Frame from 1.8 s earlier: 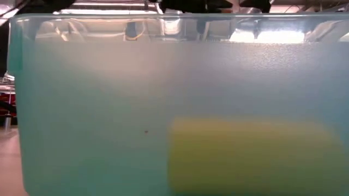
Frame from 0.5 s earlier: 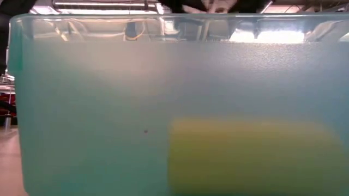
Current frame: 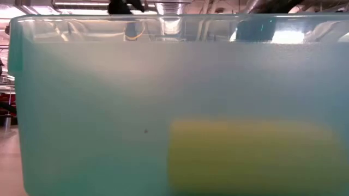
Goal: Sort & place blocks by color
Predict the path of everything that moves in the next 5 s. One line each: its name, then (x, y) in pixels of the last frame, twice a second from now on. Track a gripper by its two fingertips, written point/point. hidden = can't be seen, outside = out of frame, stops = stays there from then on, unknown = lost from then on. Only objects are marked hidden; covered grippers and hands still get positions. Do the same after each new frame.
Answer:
left gripper: (130, 27)/(143, 11) (112, 57)/(104, 59) (117, 57)/(108, 59) (112, 57)/(101, 59) (111, 57)/(100, 59) (111, 57)/(100, 59) (111, 57)/(100, 59) (78, 59)/(105, 57) (68, 60)/(105, 57) stops
right gripper: (243, 60)/(264, 60) (248, 71)/(273, 71) (248, 73)/(273, 73) (245, 68)/(270, 68) (259, 90)/(284, 90) (270, 98)/(292, 98) (260, 91)/(277, 91) (219, 79)/(236, 79) (173, 83)/(189, 83) (155, 98)/(172, 98) (152, 102)/(173, 102)

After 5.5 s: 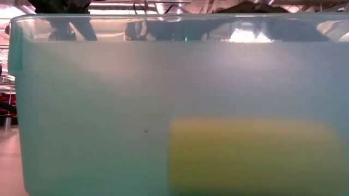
yellow block: hidden hidden hidden hidden hidden hidden hidden hidden hidden (208, 70) (216, 94)
left gripper: (68, 60)/(104, 57) (74, 65)/(95, 63) (38, 71)/(65, 68) (47, 84)/(88, 82) (67, 102)/(106, 100) (82, 109)/(110, 106) (95, 112)/(112, 109) (120, 96)/(137, 93) (160, 80)/(177, 75) (195, 72)/(216, 65) (190, 73)/(219, 72)
right gripper: (155, 93)/(183, 93) (174, 60)/(196, 60) (201, 22)/(213, 19) (198, 22)/(210, 19) (199, 20)/(212, 16) outside outside outside outside (319, 62)/(342, 62) (306, 69)/(334, 69)

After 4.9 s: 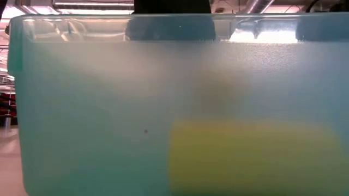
left gripper: (199, 90)/(232, 84) (153, 8)/(166, 24) (94, 51)/(114, 52) (67, 67)/(93, 64) (59, 71)/(86, 68) (56, 71)/(83, 68) (55, 71)/(82, 68) (55, 71)/(82, 68) (55, 71)/(82, 68) (60, 71)/(87, 68) (74, 71)/(101, 68)
right gripper: (308, 68)/(335, 68) (300, 71)/(327, 71) (295, 73)/(323, 73) (267, 75)/(298, 75) (215, 83)/(245, 83) (170, 94)/(197, 94) (156, 104)/(182, 104) (150, 112)/(172, 112) (161, 101)/(180, 101) (196, 84)/(215, 84) (240, 84)/(259, 84)

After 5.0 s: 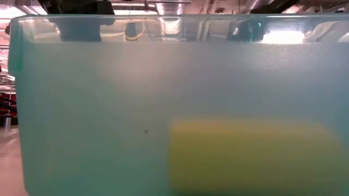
left gripper: (74, 71)/(101, 68) (79, 73)/(106, 71) (78, 73)/(105, 71) (71, 74)/(99, 71) (63, 76)/(90, 73) (63, 76)/(90, 73) (63, 76)/(90, 73) (62, 76)/(90, 73) (61, 73)/(89, 71) (60, 71)/(87, 69) (59, 71)/(86, 68)
right gripper: (240, 84)/(259, 84) (253, 87)/(272, 87) (247, 85)/(266, 85) (229, 75)/(249, 75) (224, 74)/(247, 74) (255, 89)/(282, 89) (285, 100)/(311, 100) (287, 102)/(308, 102) (275, 82)/(294, 82) (264, 61)/(281, 61) (276, 70)/(297, 67)

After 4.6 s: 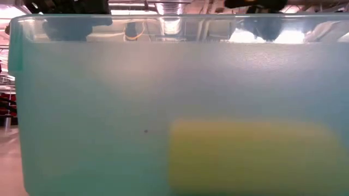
left gripper: (60, 71)/(87, 68) (58, 71)/(86, 68) (57, 71)/(85, 68) (60, 73)/(88, 70) (73, 83)/(106, 80) (84, 87)/(119, 84) (85, 87)/(120, 84) (90, 87)/(124, 84) (109, 88)/(140, 85) (136, 92)/(164, 88) (164, 95)/(188, 90)
right gripper: (262, 57)/(278, 57) (279, 73)/(302, 70) (284, 74)/(316, 69) (262, 31)/(290, 30) (242, 43)/(262, 40) (199, 79)/(223, 79) (192, 91)/(216, 91) (191, 90)/(216, 90) (202, 86)/(227, 86) (217, 82)/(242, 82) (232, 79)/(256, 79)

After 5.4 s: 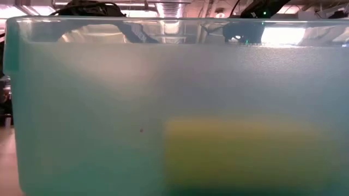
yellow block: hidden hidden hidden hidden hidden (153, 29) (142, 66) (136, 136) stops
left gripper: (161, 103)/(183, 98) (163, 102)/(181, 97) (163, 96)/(179, 92) (161, 87)/(178, 83) (154, 60)/(172, 55) (142, 33)/(162, 26) (130, 30)/(156, 20) (121, 54)/(156, 49) (115, 86)/(150, 81) (122, 95)/(151, 90) (121, 89)/(151, 84)
right gripper: (232, 79)/(256, 79) (231, 79)/(256, 79) (230, 77)/(255, 77) (229, 72)/(254, 72) (241, 57)/(259, 48) (248, 37)/(263, 30) (240, 23)/(259, 34) (243, 23)/(260, 33) (248, 24)/(261, 35) (246, 24)/(258, 38) (245, 24)/(257, 41)

